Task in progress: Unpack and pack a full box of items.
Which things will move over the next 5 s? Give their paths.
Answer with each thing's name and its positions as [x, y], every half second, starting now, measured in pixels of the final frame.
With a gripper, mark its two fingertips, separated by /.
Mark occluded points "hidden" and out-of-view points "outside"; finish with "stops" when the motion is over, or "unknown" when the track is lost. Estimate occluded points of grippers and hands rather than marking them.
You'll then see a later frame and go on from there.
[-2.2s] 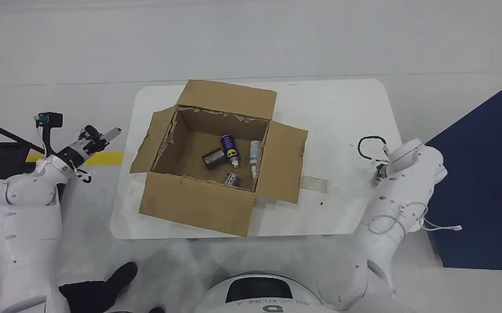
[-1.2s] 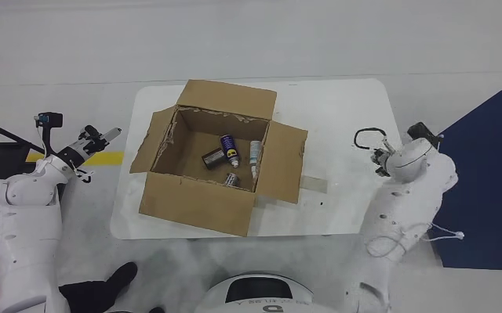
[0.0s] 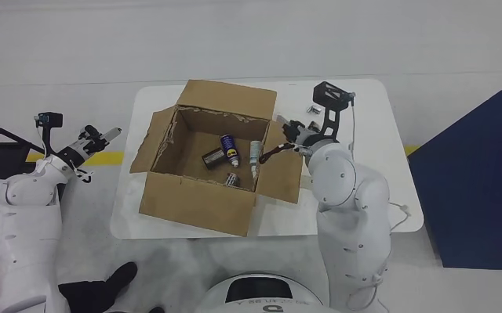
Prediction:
robot's right gripper: [277, 117]/[309, 130] [293, 88]/[329, 113] [298, 86]/[332, 108] [303, 95]/[340, 111] [299, 103]/[336, 111] [300, 100]/[336, 109] [299, 94]/[336, 98] [305, 89]/[342, 94] [300, 105]/[337, 101] [301, 109]/[327, 105] [305, 109]/[323, 106]

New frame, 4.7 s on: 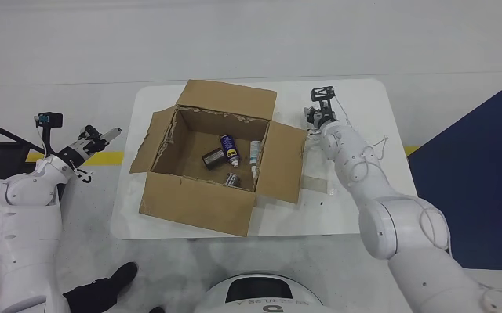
small metal fitting: [311, 111] [311, 110] [310, 108] [314, 110] [324, 119] [331, 125] [331, 125] [332, 123] [335, 119] [323, 108] [278, 123]
robot's right gripper: [305, 109]/[323, 106] [306, 109]/[320, 105] [315, 101]/[315, 101] [321, 99]/[321, 98] [333, 108]/[333, 108] [352, 125]/[353, 124] [325, 121]/[341, 115] [328, 124]/[341, 119] [337, 115]/[338, 114] [319, 101]/[320, 101] [290, 108]/[290, 107]

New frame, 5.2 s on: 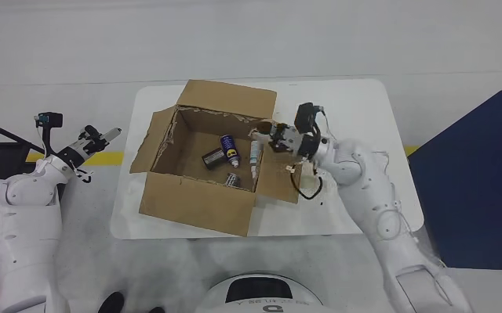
cardboard box: [217, 156] [217, 156] [217, 156] [217, 156] [219, 157] [225, 159] [230, 160] [222, 160] [211, 160] [202, 159] [202, 157]
small metal fitting: [254, 134] [246, 161] [241, 177] [241, 176] [248, 176] [258, 174] [259, 174] hidden hidden hidden hidden
blue spray can: [230, 150] [228, 146] [226, 144] [224, 143] [229, 144] [235, 146] [233, 150] [224, 149] [215, 146] [206, 143] [206, 142]
black can: [214, 158] [214, 158] [214, 158] [214, 158] [219, 159] [229, 164] [234, 171] [225, 170] [213, 168] [204, 165] [203, 165]
white sealant tube: [255, 157] [255, 157] [255, 157] [255, 157] [260, 157] [268, 157] [268, 157] hidden hidden hidden hidden
small silver can: [232, 182] [232, 182] [233, 182] [236, 182] [246, 183] [259, 183] [262, 184] hidden hidden hidden hidden
clear tape strip: [301, 182] [301, 182] [301, 182] [301, 182] [304, 182] [309, 183] [309, 183] [300, 181] [289, 178] [280, 174] [281, 174]
robot's left gripper: [96, 131]/[120, 131] [96, 131]/[120, 131] [95, 131]/[120, 130] [87, 147]/[126, 153] [126, 143]/[157, 158] [127, 134]/[147, 149] [157, 136]/[176, 163] [163, 137]/[182, 164] [167, 138]/[186, 165] [155, 132]/[176, 156] [152, 132]/[173, 154]
robot's right gripper: [254, 128]/[255, 127] [226, 145]/[228, 141] [248, 146]/[265, 115] [283, 140]/[299, 111] [296, 133]/[312, 109] [298, 131]/[313, 108] [309, 134]/[325, 112] [295, 164]/[306, 139] [286, 164]/[284, 132] [251, 171]/[254, 140] [247, 170]/[248, 133]

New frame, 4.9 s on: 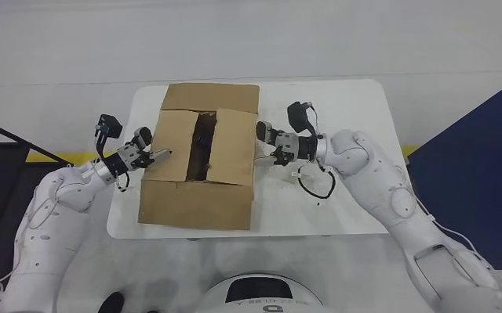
robot's left gripper: [150, 132]/[171, 154] [149, 131]/[175, 152] [152, 130]/[180, 149] [128, 126]/[153, 138] [94, 145]/[113, 145] [104, 150]/[122, 159] [101, 162]/[120, 172] [103, 162]/[123, 173] [120, 170]/[140, 190] [123, 172]/[145, 202] [127, 158]/[148, 189]
robot's right gripper: [253, 164]/[254, 128] [239, 160]/[244, 123] [267, 116]/[277, 94] [258, 100]/[273, 101] [268, 88]/[260, 93] [262, 87]/[271, 94] [249, 88]/[255, 94] [246, 101]/[246, 100] [239, 128]/[243, 116] [243, 127]/[247, 116] [253, 116]/[255, 104]

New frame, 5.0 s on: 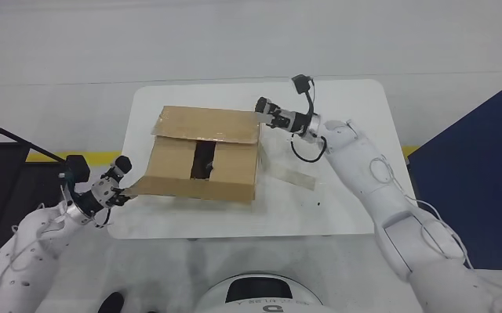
clear tape strip: [286, 174] [286, 174] [286, 174] [286, 174] [286, 174] [284, 164] [282, 152] [280, 139] [279, 126] [240, 128] [217, 134]
robot's left gripper: [127, 158]/[148, 189] [129, 132]/[151, 149] [134, 124]/[165, 138] [135, 125]/[165, 135] stops
robot's right gripper: [253, 116]/[255, 104] [275, 115]/[275, 101] [280, 124]/[282, 108] [277, 128]/[281, 111] [274, 149]/[284, 130] [267, 162]/[285, 137] [253, 170]/[280, 143] [270, 138]/[303, 122] [273, 126]/[313, 110] [221, 130]/[273, 95] [149, 140]/[198, 93]

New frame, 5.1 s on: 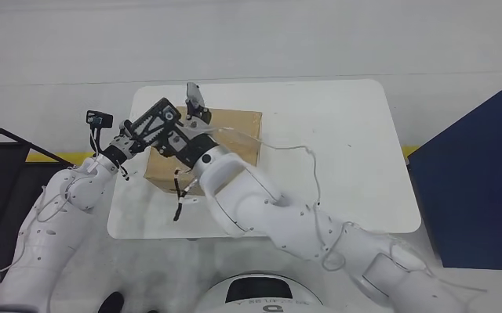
cardboard box: [205, 153] [205, 153] [205, 153] [208, 153] [210, 153] [212, 153] [213, 153] [217, 153] [220, 153] stops
clear tape strip: [213, 135] [217, 137] [216, 143] [219, 142] [221, 141] [223, 141] [224, 140] [227, 141] [231, 146] [233, 149] [234, 149]
robot's left gripper: [132, 125]/[162, 134] [132, 125]/[162, 133] [132, 125]/[162, 133] [138, 125]/[169, 136] [141, 127]/[171, 137] [144, 125]/[174, 135] [144, 124]/[175, 134] [148, 124]/[179, 134] [151, 126]/[182, 136] stops
robot's right gripper: [139, 133]/[192, 86] [134, 135]/[191, 91] [217, 129]/[252, 114] [252, 142]/[273, 146] [253, 133]/[273, 134] [241, 133]/[261, 135] [232, 128]/[249, 132] [242, 123]/[255, 121] [251, 117]/[255, 131] [265, 119]/[259, 128] [312, 135]/[288, 142]

